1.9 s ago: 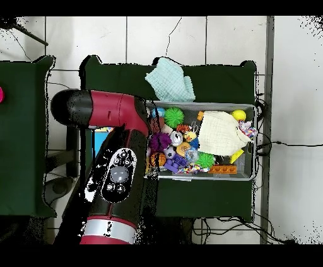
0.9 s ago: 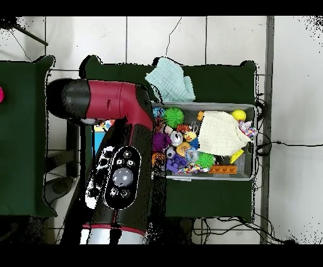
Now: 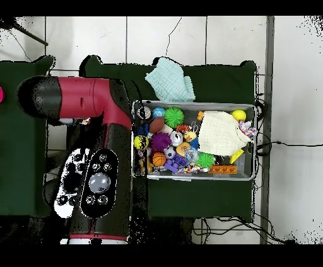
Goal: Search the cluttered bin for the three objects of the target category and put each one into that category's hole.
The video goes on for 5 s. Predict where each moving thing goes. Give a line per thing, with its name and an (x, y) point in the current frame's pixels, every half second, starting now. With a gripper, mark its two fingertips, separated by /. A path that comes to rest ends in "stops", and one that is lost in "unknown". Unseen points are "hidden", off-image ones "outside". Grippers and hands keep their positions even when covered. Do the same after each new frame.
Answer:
polka-dot cloth: (90, 116) hidden hidden (96, 111) (101, 109) (110, 108) (113, 114) (106, 123) (101, 125) (103, 122) (109, 120)
gripper: (95, 101)/(95, 101) (91, 106)/(91, 106) (95, 107)/(95, 107) (98, 101)/(98, 101) (104, 93)/(104, 93) (112, 89)/(112, 89) (115, 97)/(115, 97) (105, 105)/(105, 105) (97, 103)/(97, 103) (99, 97)/(99, 97) (105, 96)/(105, 96)

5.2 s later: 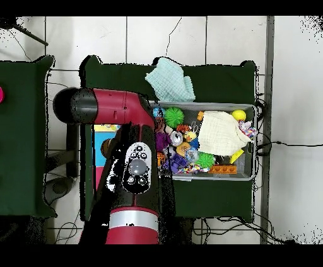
polka-dot cloth: (112, 120) (115, 121) (116, 121) (117, 121) (118, 119) (123, 117) (128, 117) (118, 124) (106, 129) (109, 131) (115, 129)
gripper: (107, 99)/(107, 99) (111, 103)/(111, 103) (112, 103)/(112, 103) (112, 102)/(112, 102) (113, 99)/(113, 99) (116, 96)/(116, 96) (122, 96)/(122, 96) (112, 110)/(112, 110) (104, 115)/(104, 115) (113, 120)/(113, 120) (115, 117)/(115, 117)

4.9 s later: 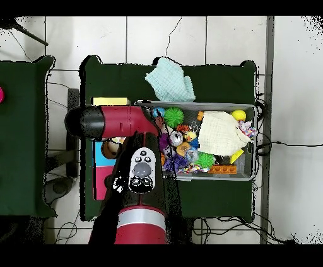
polka-dot cloth: (115, 129) (113, 127) (107, 125) (104, 123) (105, 121) (107, 119) (110, 119) (112, 118) (115, 117) stops
gripper: (115, 118)/(115, 118) (113, 117)/(113, 117) (107, 116)/(107, 116) (108, 112)/(108, 112) (111, 110)/(111, 110) (114, 109)/(114, 109) (117, 108)/(117, 108) stops

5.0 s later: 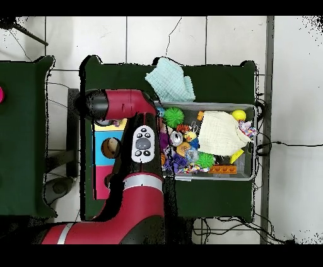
polka-dot cloth: (115, 117) (115, 117) (115, 116) (115, 112) (118, 105) (120, 102) (119, 101) (116, 101) hidden hidden hidden
gripper: (117, 109)/(117, 109) (117, 109)/(117, 109) (116, 110)/(116, 110) (112, 106)/(112, 106) (114, 90)/(114, 90) (115, 88)/(115, 88) (115, 88)/(115, 88) (113, 84)/(113, 84) (116, 90)/(116, 90) (117, 102)/(117, 102) (109, 109)/(109, 109)

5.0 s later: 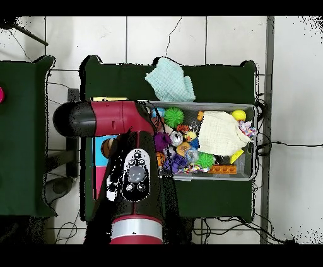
polka-dot cloth: hidden hidden (112, 122) (115, 116) (113, 114) (109, 113) (106, 112) (105, 112) (107, 113) stops
gripper: (109, 109)/(109, 109) (103, 110)/(103, 110) (109, 111)/(109, 111) (115, 112)/(115, 112) (113, 108)/(113, 108) (112, 109)/(112, 109) (113, 110)/(113, 110) (113, 110)/(113, 110) (115, 108)/(115, 108) stops

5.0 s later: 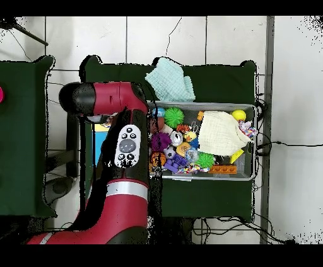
gripper: (113, 108)/(116, 109) (111, 105)/(115, 106) (110, 92)/(122, 95) (111, 89)/(123, 93) (116, 92)/(116, 92) (116, 94)/(116, 94) (121, 91)/(121, 91) (130, 93)/(130, 93) (132, 99)/(132, 99) (127, 104)/(127, 104) (122, 110)/(122, 110)

